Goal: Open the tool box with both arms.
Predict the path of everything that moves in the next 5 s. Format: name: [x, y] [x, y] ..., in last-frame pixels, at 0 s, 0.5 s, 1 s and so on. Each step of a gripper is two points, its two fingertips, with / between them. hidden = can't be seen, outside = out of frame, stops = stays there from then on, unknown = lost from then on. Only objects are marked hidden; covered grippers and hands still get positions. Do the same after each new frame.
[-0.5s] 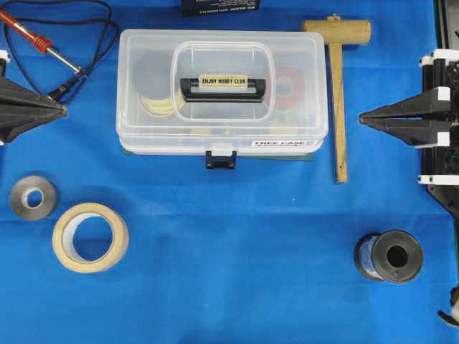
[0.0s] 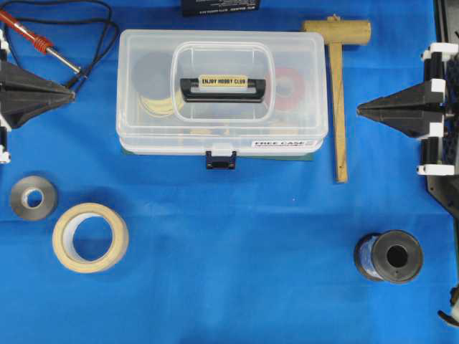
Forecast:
clear plastic tool box lid: [222, 88] [222, 88] [222, 88] [222, 88] [223, 88] [223, 88] [222, 85] [223, 81] [224, 73] [227, 58] [226, 41]
robot's left gripper: [64, 95]/[64, 100] [63, 72]/[68, 123] [70, 75]/[78, 125] [105, 79]/[113, 128] [115, 79]/[121, 128] [117, 77]/[123, 126] [112, 71]/[120, 120] [108, 62]/[117, 113] [108, 46]/[119, 97] [106, 23]/[120, 74] outside/[116, 47]
robot's right gripper: [365, 116]/[365, 109] [352, 123]/[361, 72] [342, 130]/[352, 84] [324, 128]/[334, 82] [323, 127]/[332, 81] [322, 129]/[331, 83] [321, 125]/[330, 79] [329, 119]/[339, 70] [332, 107]/[343, 58] [338, 78]/[354, 30] [339, 55]/[360, 9]

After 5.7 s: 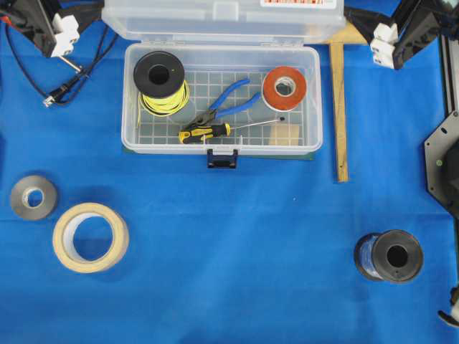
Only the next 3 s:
robot's left gripper: outside/[111, 6] outside outside outside/[67, 4] [74, 44]/[82, 100] [75, 77]/[75, 136] [42, 87]/[42, 142]
robot's right gripper: [337, 11]/outside outside outside [373, 3]/outside [342, 98]/[354, 48] [342, 140]/[345, 86] [376, 148]/[378, 95]

